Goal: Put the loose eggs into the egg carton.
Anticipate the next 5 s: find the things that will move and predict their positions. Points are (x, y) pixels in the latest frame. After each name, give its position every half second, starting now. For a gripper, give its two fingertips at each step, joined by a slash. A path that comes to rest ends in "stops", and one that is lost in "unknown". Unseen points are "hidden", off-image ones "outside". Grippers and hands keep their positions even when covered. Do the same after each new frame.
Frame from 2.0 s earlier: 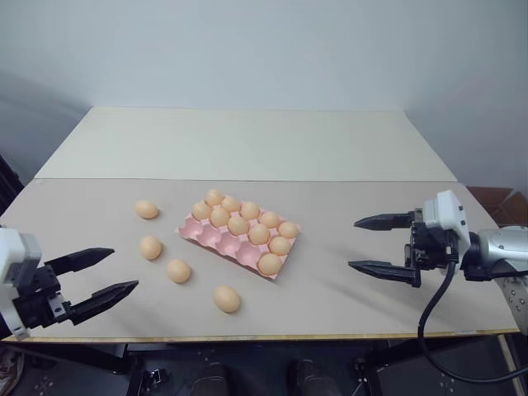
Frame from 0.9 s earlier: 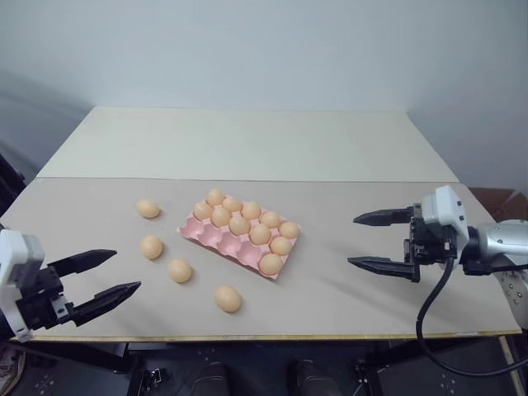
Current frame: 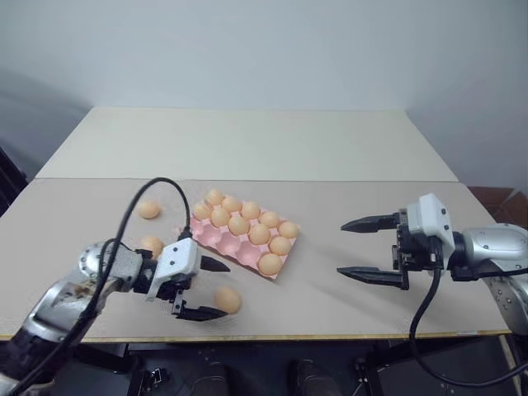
brown egg: (227, 299) (227, 299) (225, 295) (233, 235) (247, 247) (248, 252) stops
brown egg: hidden hidden hidden (179, 271) (179, 271) (179, 271) (179, 271) (179, 271) (179, 270) (178, 268) (192, 254)
left gripper: (230, 270)/(229, 314) (243, 283)/(236, 320) (238, 286)/(233, 306) (242, 224)/(244, 242) (248, 225)/(252, 251) (197, 205)/(209, 240) (180, 221)/(195, 254) (162, 237)/(182, 268) (169, 251)/(188, 277) (181, 256)/(195, 276) (197, 244)/(209, 261)

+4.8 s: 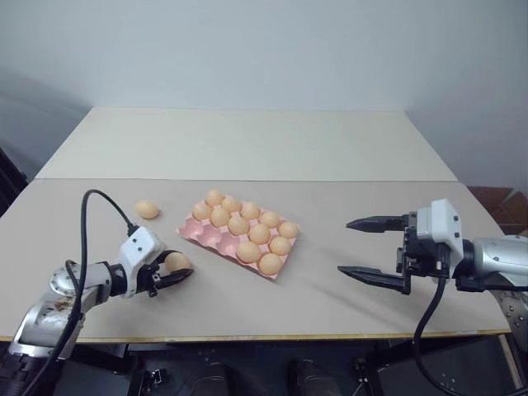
brown egg: (177, 263) (221, 237) (227, 243) stops
left gripper: (182, 253)/(194, 270) (223, 226)/(235, 244) (207, 206)/(224, 233) (149, 218)/(173, 248) (103, 237)/(136, 264) (101, 238)/(137, 265) (117, 238)/(152, 258) (128, 239)/(159, 253) (132, 242)/(159, 250) (136, 244)/(159, 246) (142, 230)/(166, 236)

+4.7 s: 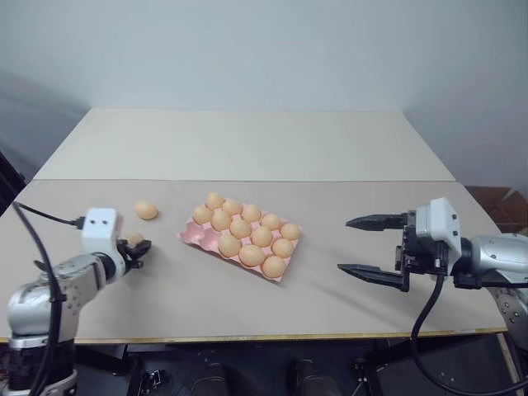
brown egg: (134, 242) (164, 240) (193, 239) (210, 238) stops
brown egg: (147, 210) hidden hidden (147, 210) (147, 210) (147, 210) (147, 210) (147, 210) (147, 210) (169, 194) (195, 216)
left gripper: (127, 240)/(151, 241) (149, 225)/(174, 234) (171, 209)/(197, 226) (155, 206)/(182, 230) (106, 240)/(137, 264) (112, 233)/(146, 252) (113, 205)/(149, 209) (119, 196)/(151, 197) (138, 200)/(161, 201) (166, 185)/(186, 190) (198, 206)/(214, 215)

